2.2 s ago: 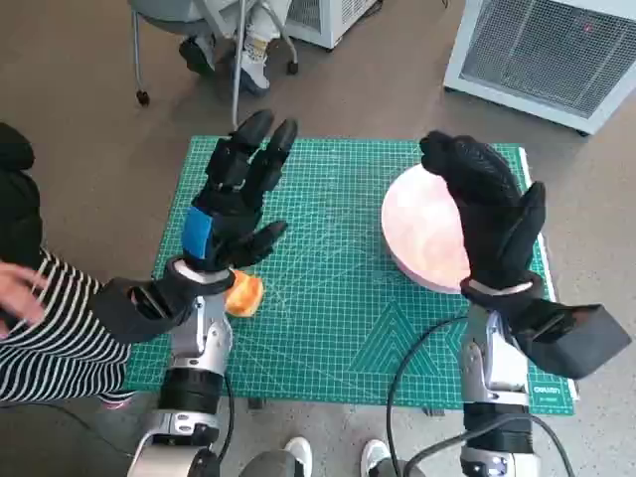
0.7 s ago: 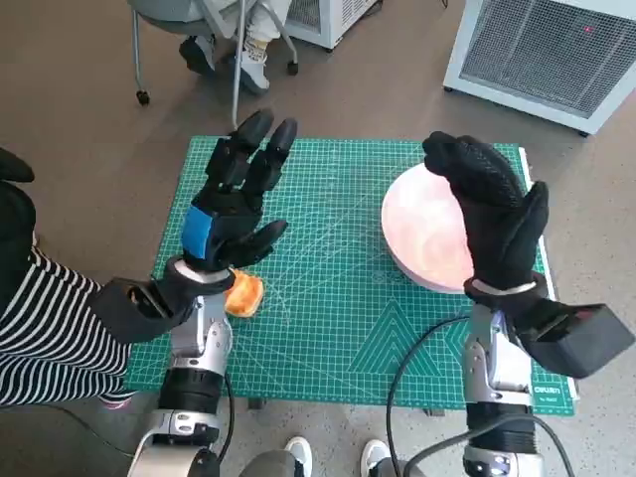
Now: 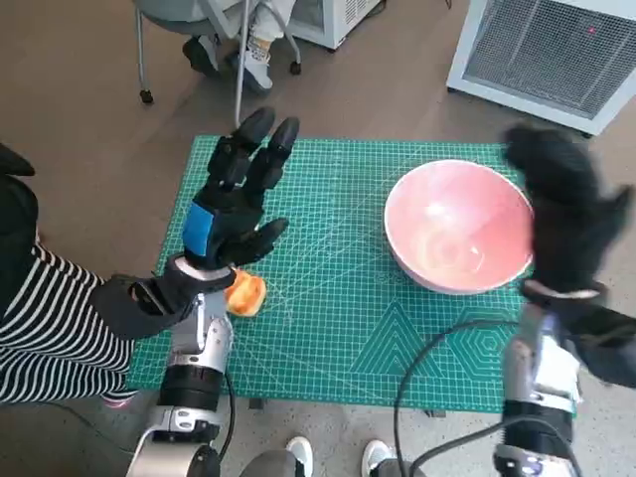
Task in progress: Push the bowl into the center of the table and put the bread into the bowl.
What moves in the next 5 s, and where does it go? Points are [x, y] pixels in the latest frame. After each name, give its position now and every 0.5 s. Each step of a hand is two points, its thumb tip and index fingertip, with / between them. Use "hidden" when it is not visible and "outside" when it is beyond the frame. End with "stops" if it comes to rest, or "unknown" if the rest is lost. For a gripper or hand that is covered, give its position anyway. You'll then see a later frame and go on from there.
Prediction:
pink bowl: [457, 226] [457, 226] [457, 226] [457, 226] [453, 226] [425, 232] [396, 238] [379, 242] [373, 245] [367, 247] [365, 248]
left robot hand: [285, 223]/[270, 110] [287, 220]/[272, 111] [286, 219]/[270, 111] [282, 221]/[267, 112] [277, 220]/[262, 111] [275, 220]/[258, 111] [272, 220]/[255, 111] [274, 220]/[256, 112] [278, 221]/[260, 113] [283, 222]/[264, 114] [291, 222]/[276, 108]
right robot hand: [627, 188]/[515, 131] [634, 193]/[608, 129] [634, 194]/[622, 132] [634, 178]/[598, 158] [617, 181]/[564, 168] [575, 176]/[524, 165] [534, 171]/[485, 162] [520, 164]/[467, 152] [531, 156]/[470, 134] [542, 147]/[472, 117] [540, 159]/[452, 117]

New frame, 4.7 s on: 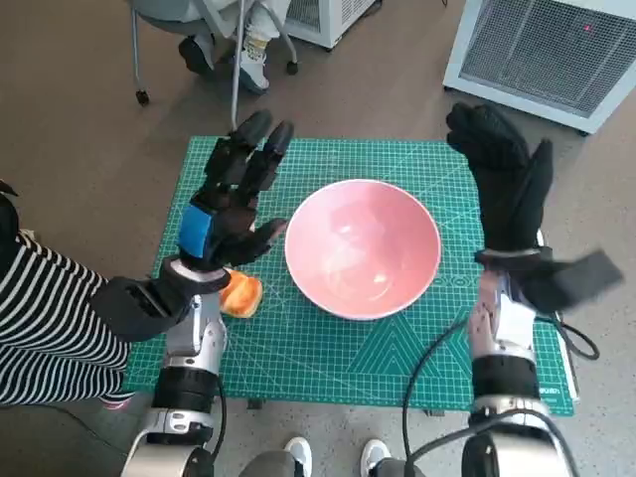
long golden bread: [224, 287] [224, 287] [224, 287] [224, 287] [224, 287] [224, 287] [224, 287] [224, 287] [219, 299] [214, 288] [212, 259]
left robot hand: [285, 223]/[266, 114] [296, 221]/[285, 102] [284, 221]/[295, 103] [216, 238]/[249, 130] [181, 266]/[232, 174] [183, 291]/[245, 212] [190, 306]/[255, 243] [198, 313]/[255, 263] [203, 316]/[249, 285] [199, 303]/[242, 274] [197, 275]/[236, 246]
right robot hand: [547, 143]/[473, 108] [534, 173]/[434, 125] [528, 174]/[426, 128] [538, 176]/[433, 128] [545, 178]/[440, 131] [545, 179]/[441, 133] [545, 182]/[442, 136] [546, 185]/[445, 140] stops

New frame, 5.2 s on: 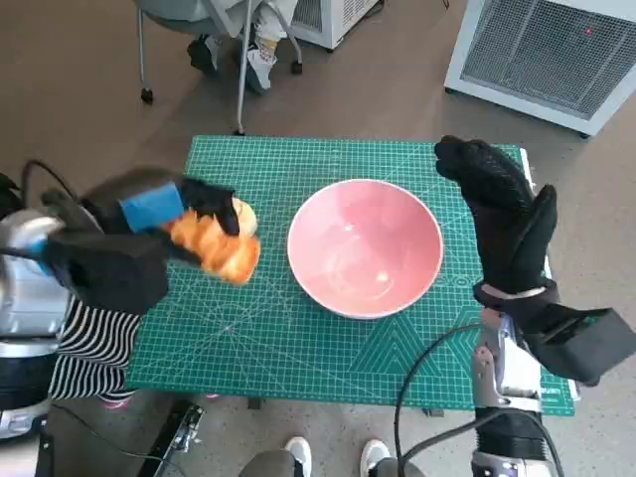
long golden bread: [212, 242] [251, 203] [315, 198] [346, 201] [337, 232] [340, 260] [346, 260] [351, 248] [349, 250] stops
left robot hand: [199, 261]/[234, 233] [236, 223]/[270, 195] [298, 212]/[335, 189] [334, 209]/[370, 189] [330, 215]/[387, 175] [299, 205]/[365, 126] [233, 189]/[281, 96] [207, 196]/[247, 113] [211, 225]/[241, 154] [220, 238]/[245, 175] [231, 246]/[253, 190]
right robot hand: [549, 188]/[446, 140] [551, 192]/[449, 143] [556, 199]/[454, 147] [570, 207]/[464, 151] [579, 213]/[474, 153] [577, 215]/[473, 155] [573, 214]/[470, 156] [571, 210]/[469, 154] [572, 213]/[468, 156] [581, 218]/[473, 157] [592, 224]/[480, 159]

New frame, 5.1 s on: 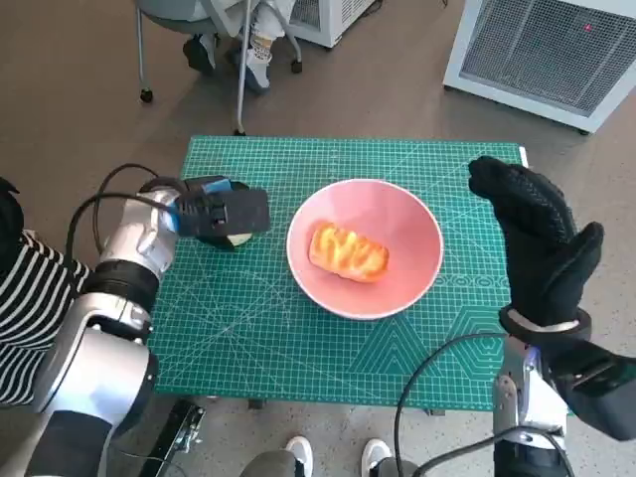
round bread bun: [230, 222] [227, 235] [226, 236] [238, 204] [267, 157] [299, 158] [330, 191] [360, 224] [368, 226] [375, 228] [375, 228]
left robot hand: [234, 247]/[254, 194] [230, 249]/[251, 204] [230, 248]/[250, 205] [233, 221]/[262, 180] [258, 177]/[290, 136] [290, 176]/[326, 133] [317, 205]/[362, 158] [344, 234]/[399, 184] [336, 231]/[394, 157] [327, 224]/[385, 123] [320, 192]/[330, 51]
right robot hand: [595, 226]/[482, 160] [594, 227]/[482, 161] [592, 226]/[480, 162] [591, 226]/[479, 161] [590, 224]/[479, 160] [592, 226]/[481, 161] [597, 230]/[483, 162] [601, 235]/[486, 164] [610, 231]/[491, 160] [624, 222]/[500, 150] [634, 180]/[510, 103]

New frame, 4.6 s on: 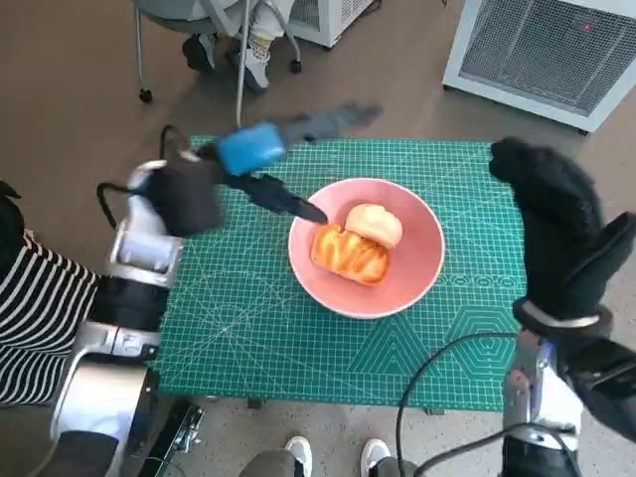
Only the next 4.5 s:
left robot hand: [325, 219]/[379, 110] [319, 185]/[318, 37] [288, 191]/[287, 56] [283, 197]/[278, 63] [283, 197]/[279, 66] [286, 197]/[283, 67] [287, 200]/[285, 72] [289, 204]/[288, 79] [290, 207]/[289, 83] [294, 209]/[288, 85]
right robot hand: [630, 216]/[505, 143] [634, 171]/[511, 93] [628, 150]/[496, 79] [622, 147]/[492, 80] [619, 150]/[491, 84] [620, 152]/[492, 87] [620, 155]/[493, 89] [620, 158]/[494, 92] [619, 161]/[494, 95] [618, 164]/[494, 98]

